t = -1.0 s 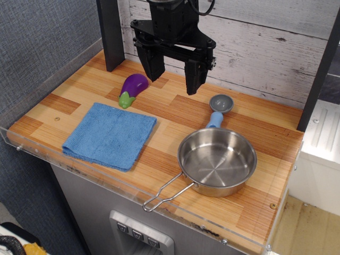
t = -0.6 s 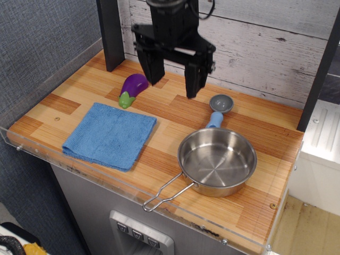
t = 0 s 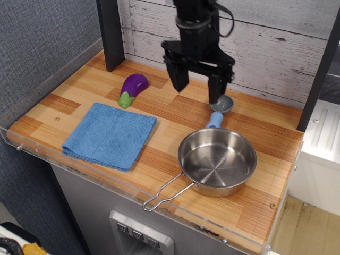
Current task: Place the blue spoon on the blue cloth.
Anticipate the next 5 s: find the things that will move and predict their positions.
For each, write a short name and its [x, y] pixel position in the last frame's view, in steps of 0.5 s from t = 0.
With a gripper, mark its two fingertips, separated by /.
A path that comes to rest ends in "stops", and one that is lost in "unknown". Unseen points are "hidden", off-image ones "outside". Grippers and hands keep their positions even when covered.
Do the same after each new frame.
blue-handled spoon with gray bowl: [217, 115] [218, 116] [224, 121] [222, 122] [197, 95] [141, 96] [112, 101] [104, 108] [99, 110] [110, 125] [113, 128]
steel pan with wire handle: [214, 164] [214, 164] [214, 164] [213, 169] [214, 172] stops
black robot gripper: [180, 90]/[214, 103] [200, 106]/[232, 118] [210, 122]/[242, 134] [213, 126]/[231, 134] [191, 99]/[207, 105] [136, 99]/[153, 106] [106, 105]/[122, 110] [97, 111]/[114, 118] [92, 113]/[108, 120] [89, 115]/[117, 123] [110, 101]/[142, 110]

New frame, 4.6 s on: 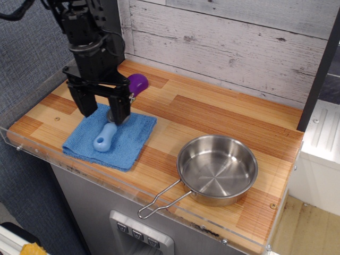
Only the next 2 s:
black robot gripper: [89, 115]/[119, 124] [116, 97]/[148, 107] [133, 84]/[165, 95] [135, 78]/[164, 92] [135, 78]/[164, 92]

